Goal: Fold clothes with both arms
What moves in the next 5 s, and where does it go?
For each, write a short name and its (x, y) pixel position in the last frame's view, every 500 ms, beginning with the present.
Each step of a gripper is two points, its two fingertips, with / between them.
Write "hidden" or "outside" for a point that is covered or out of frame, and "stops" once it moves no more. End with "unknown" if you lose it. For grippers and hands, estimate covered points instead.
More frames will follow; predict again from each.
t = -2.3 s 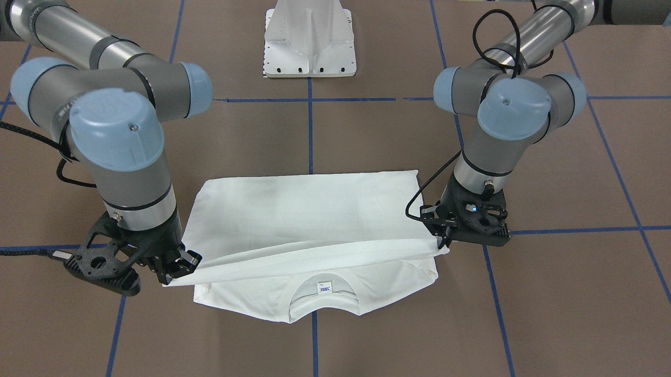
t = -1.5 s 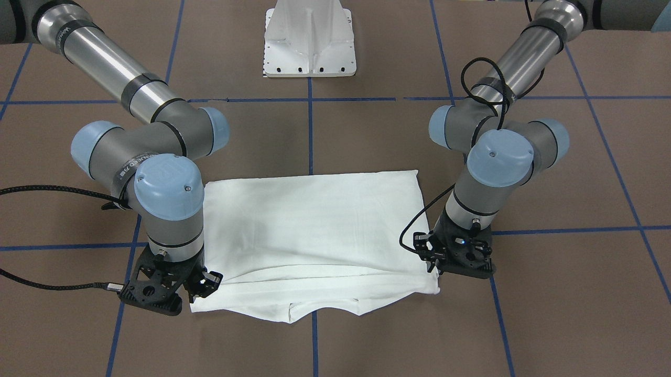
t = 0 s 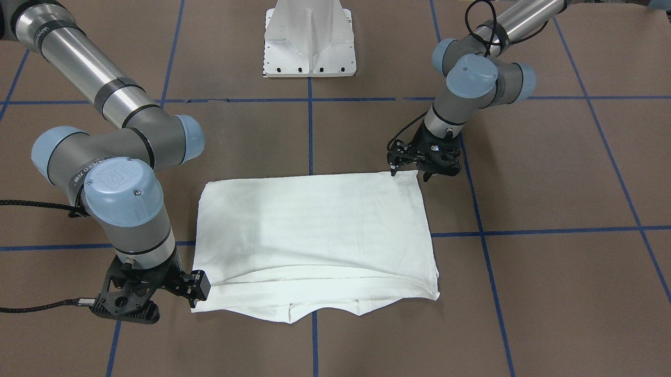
white T-shirt: (316, 243) (341, 247) (367, 251) (393, 254) (408, 260) (422, 265) (433, 269) stops
robot's left gripper: (424, 180)/(393, 174) (411, 180)/(399, 178) (417, 183)/(416, 183) (511, 241)/(509, 241) (550, 297)/(549, 297) (562, 314)/(540, 308) (578, 312)/(530, 299) (579, 309)/(531, 297) stops
robot's right gripper: (193, 303)/(145, 297) (195, 302)/(147, 296) (196, 302)/(149, 295) (203, 298)/(156, 292) (234, 284)/(189, 278) (291, 261)/(250, 254) (339, 258)/(300, 252) (356, 268)/(323, 264) (354, 270)/(331, 268) (352, 269)/(336, 268) (348, 268)/(339, 268)

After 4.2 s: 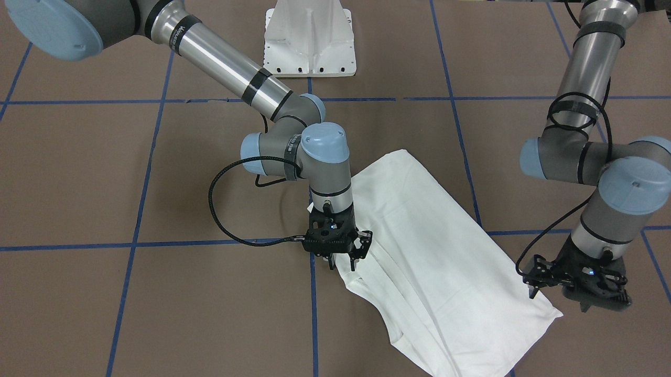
white T-shirt: (433, 269) (432, 269) (430, 270) (429, 270) (392, 267) (362, 250) (333, 232) (325, 227) stops
robot's left gripper: (580, 308)/(533, 295) (581, 307)/(533, 295) (581, 307)/(534, 294) (581, 307)/(534, 294) (579, 306)/(532, 293) (573, 303)/(527, 290) stops
robot's right gripper: (354, 269)/(332, 268) (351, 268)/(337, 268) (342, 268)/(341, 268) (337, 269)/(336, 269) (303, 252)/(301, 253) (275, 191)/(274, 191) (262, 169)/(259, 170) (286, 178)/(260, 180) (304, 178)/(268, 180) (295, 172)/(262, 175) (298, 166)/(266, 169)

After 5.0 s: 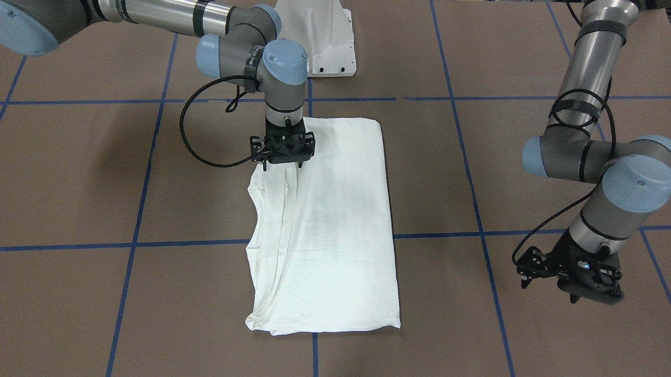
robot's right gripper: (298, 166)/(266, 169) (288, 164)/(257, 167) (251, 153)/(220, 157) (230, 148)/(196, 152) (273, 187)/(239, 194) (294, 215)/(272, 220) (288, 221)/(286, 221) (286, 223)/(279, 224) (286, 223)/(273, 226) (281, 224)/(281, 224) (269, 217)/(269, 217)

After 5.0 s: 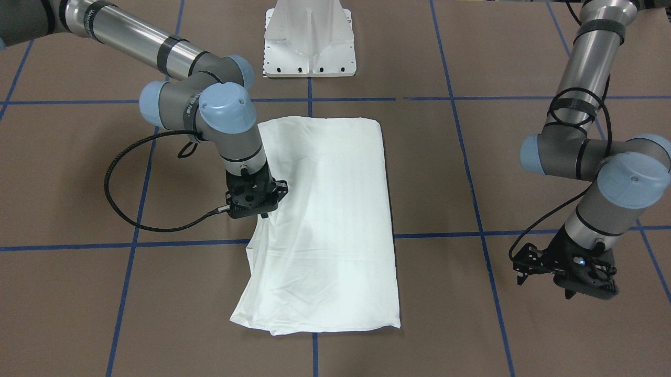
robot's left gripper: (564, 295)/(520, 282) (564, 295)/(520, 282) (555, 292)/(511, 278) (501, 246)/(464, 233) (438, 174)/(407, 163) (401, 145)/(373, 135) (390, 137)/(362, 127) (383, 136)/(363, 128) (379, 133)/(360, 125) (374, 131)/(361, 126) (366, 127)/(366, 127)
robot's right gripper: (265, 216)/(265, 216) (240, 208)/(231, 210) (252, 204)/(219, 210) (255, 173)/(217, 177) (250, 131)/(216, 133) (250, 121)/(218, 124) (249, 121)/(218, 124) (249, 121)/(218, 124) (249, 121)/(217, 125) (249, 122)/(217, 124) (251, 121)/(222, 120)

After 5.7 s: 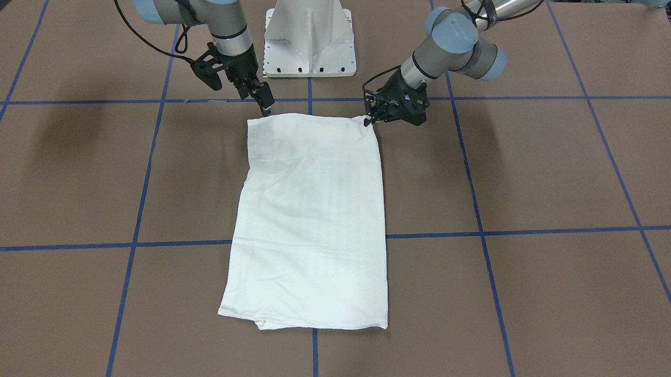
white T-shirt: (312, 224) (312, 224) (312, 224) (312, 224) (312, 224) (312, 223) (312, 211) (315, 161) (315, 166) (315, 177) (316, 193)
robot's left gripper: (365, 126)/(365, 126) (365, 125)/(365, 125) (366, 125)/(365, 124) (367, 124)/(366, 124) (367, 124)/(366, 124) (365, 121)/(365, 121) (361, 87)/(361, 87) (364, 47)/(363, 47) (360, 102)/(359, 102) (368, 154)/(367, 154) (367, 194)/(366, 194)
robot's right gripper: (268, 116)/(248, 100) (294, 120)/(275, 105) (294, 125)/(276, 110) (293, 128)/(275, 113) (290, 128)/(278, 118) (282, 124)/(281, 124) (272, 88)/(272, 87) (263, 53)/(262, 53) (262, 91)/(261, 91) (269, 129)/(268, 129) (268, 162)/(267, 162)

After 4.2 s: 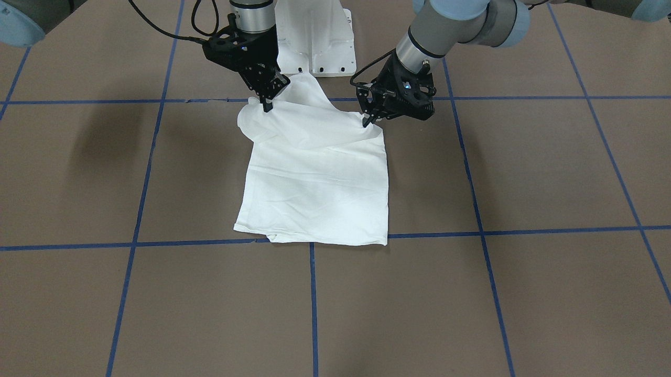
white T-shirt: (315, 169) (316, 184) (317, 200) (318, 212) stops
robot's left gripper: (365, 126)/(364, 125) (367, 174)/(366, 174) (363, 208)/(362, 208) (361, 232)/(357, 231) (387, 244)/(354, 237) (449, 259)/(410, 243) (509, 270)/(469, 250) (517, 271)/(476, 250) stops
robot's right gripper: (267, 111)/(267, 111) (267, 142)/(266, 142) (265, 179)/(265, 179) (258, 205)/(257, 204) (268, 223)/(242, 211) (305, 221)/(268, 205) (344, 189)/(307, 178) (348, 165)/(317, 161) (338, 161)/(316, 159) (328, 160)/(321, 159) (324, 161)/(321, 161)

